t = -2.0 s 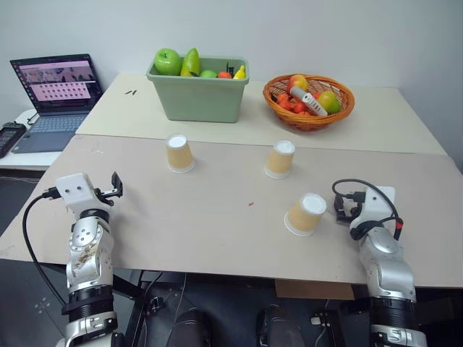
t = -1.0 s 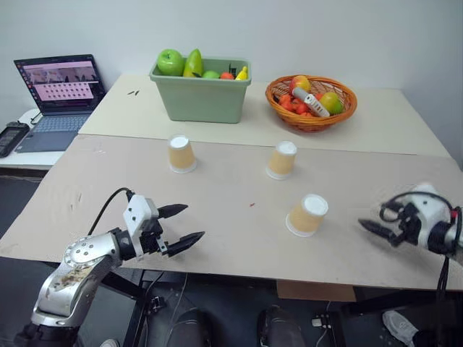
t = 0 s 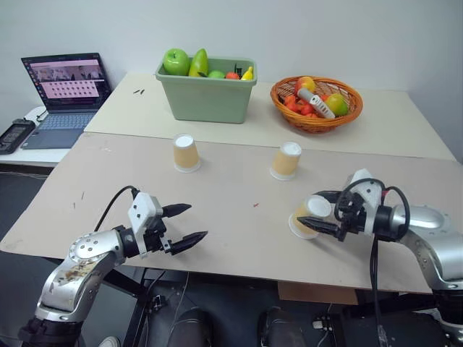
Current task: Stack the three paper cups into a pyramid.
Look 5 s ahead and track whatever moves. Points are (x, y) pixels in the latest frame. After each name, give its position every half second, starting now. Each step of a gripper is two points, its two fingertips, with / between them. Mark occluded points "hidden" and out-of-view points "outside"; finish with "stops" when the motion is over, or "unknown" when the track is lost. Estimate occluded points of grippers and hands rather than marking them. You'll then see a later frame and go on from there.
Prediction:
brown paper cup: (310, 217) (309, 218) (250, 184) (238, 199) (239, 199) (237, 199) (237, 199) (237, 199) (234, 199) stops
brown paper cup: (286, 161) (286, 161) (281, 160) (281, 160) (284, 160) (279, 160) (279, 156) (279, 155) (277, 154) (277, 150) (287, 194)
brown paper cup: (186, 153) (186, 153) (180, 154) (180, 154) (182, 153) (179, 154) (179, 154) (179, 154) (176, 154) stops
left gripper: (192, 205)/(208, 231) (190, 205)/(208, 230) (196, 205)/(213, 230) (192, 206)/(210, 230) (191, 205)/(209, 230) (192, 192)/(213, 218) (193, 191)/(213, 217) (193, 191)/(213, 217) (192, 192)/(212, 218) stops
right gripper: (297, 218)/(311, 195) (299, 215)/(310, 197) (242, 186)/(251, 160) (229, 201)/(235, 178) (226, 199)/(231, 172) (287, 166)/(308, 150) (280, 158)/(300, 143) (269, 149)/(290, 136) (265, 145)/(281, 135) (267, 139)/(283, 130) (274, 192)/(287, 174)

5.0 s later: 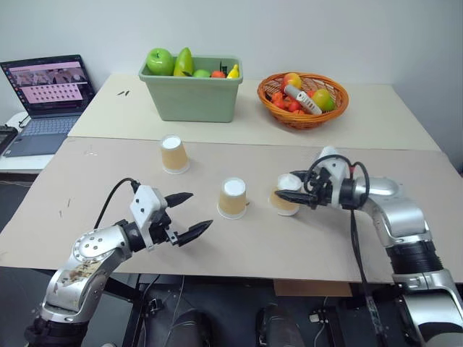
brown paper cup: (287, 194) (261, 202) stops
brown paper cup: (174, 155) (178, 154) (179, 154) (181, 153) (186, 153) (187, 153) (195, 150) (200, 149) (203, 149) (203, 148) (207, 145)
left gripper: (193, 194)/(213, 220) (193, 195)/(213, 220) (192, 195)/(213, 220) (183, 195)/(205, 217) (124, 172)/(155, 181) (160, 152)/(184, 166) (181, 140)/(203, 153) (188, 135)/(210, 149) (194, 135)/(214, 148) (194, 135)/(209, 144) (198, 131)/(213, 140)
right gripper: (274, 192)/(287, 174) (250, 201)/(261, 181) (245, 203)/(257, 179) (250, 193)/(260, 168) (279, 168)/(300, 147) (281, 171)/(304, 153) (282, 172)/(306, 155) (283, 171)/(308, 155) stops

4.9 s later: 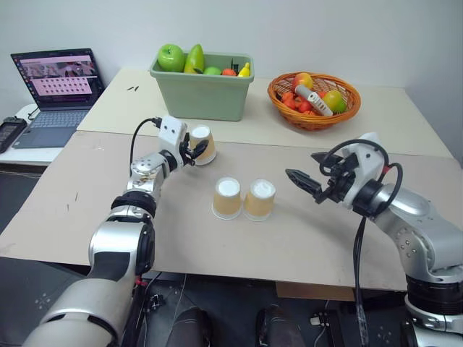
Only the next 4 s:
brown paper cup: (203, 145) (226, 143) (250, 141) (249, 162) (246, 172) stops
left gripper: (193, 132)/(208, 140) (220, 126)/(230, 141) (246, 120)/(252, 142) (247, 141)/(251, 163) (244, 148)/(248, 176) (240, 127)/(245, 156) (203, 120)/(217, 142) (122, 149)/(150, 156) (92, 167)/(126, 166)
right gripper: (285, 170)/(310, 155) (284, 174)/(310, 159) (284, 177)/(309, 164) (286, 176)/(312, 163) (288, 176)/(314, 163) (287, 175)/(313, 162) (291, 176)/(317, 164) (302, 179)/(330, 169) (311, 180)/(339, 171)

